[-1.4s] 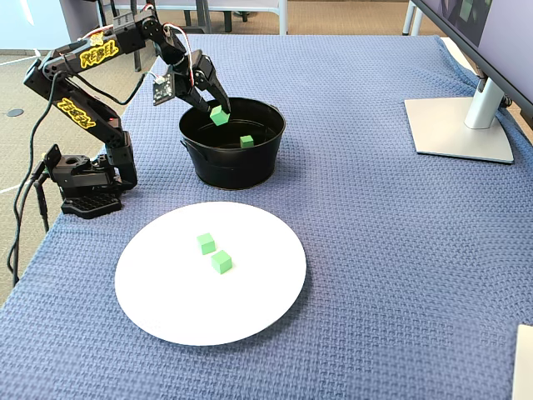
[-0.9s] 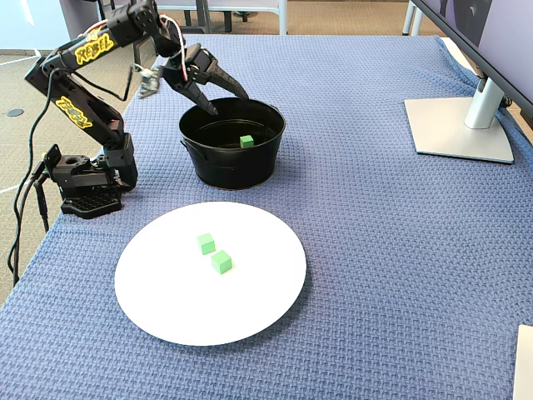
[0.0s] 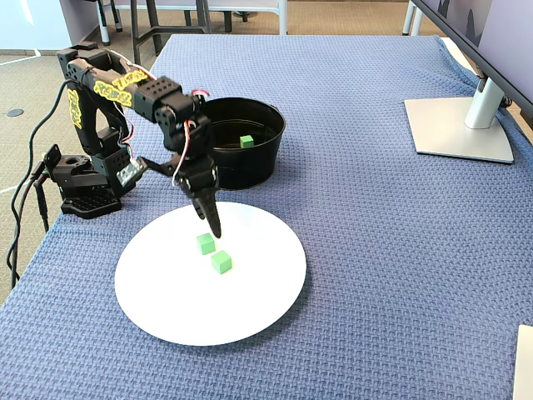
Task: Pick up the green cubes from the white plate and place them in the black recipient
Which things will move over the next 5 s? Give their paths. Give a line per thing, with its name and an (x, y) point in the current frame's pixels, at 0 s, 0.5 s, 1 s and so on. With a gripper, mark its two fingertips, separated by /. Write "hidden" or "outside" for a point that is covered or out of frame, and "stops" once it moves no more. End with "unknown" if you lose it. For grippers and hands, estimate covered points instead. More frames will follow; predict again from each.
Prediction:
green cube: (206, 243) (206, 243) (205, 244) (205, 244) (205, 231) (208, 162) (226, 102) hidden hidden hidden hidden
gripper: (207, 221)/(218, 235) (200, 238)/(207, 257) (204, 240)/(210, 254) (206, 242)/(209, 249) (200, 242)/(201, 243) (206, 153)/(207, 153) (227, 112)/(229, 112) (229, 129)/(251, 126) (232, 177)/(245, 177) (208, 240)/(228, 239) (214, 270)/(235, 263)

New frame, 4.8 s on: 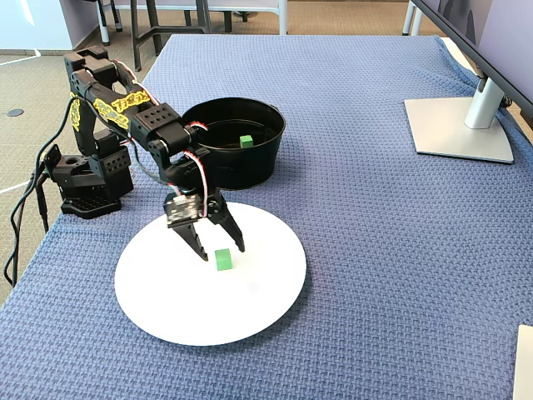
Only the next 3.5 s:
green cube: (223, 259) (223, 259) (221, 221) (220, 158) (218, 105) hidden hidden hidden
gripper: (211, 265)/(233, 259) (217, 272)/(234, 267) (221, 270)/(224, 269) (221, 159)/(223, 157) (225, 118)/(228, 117) (227, 124)/(256, 109) (190, 104)/(191, 104) (171, 148)/(171, 148)

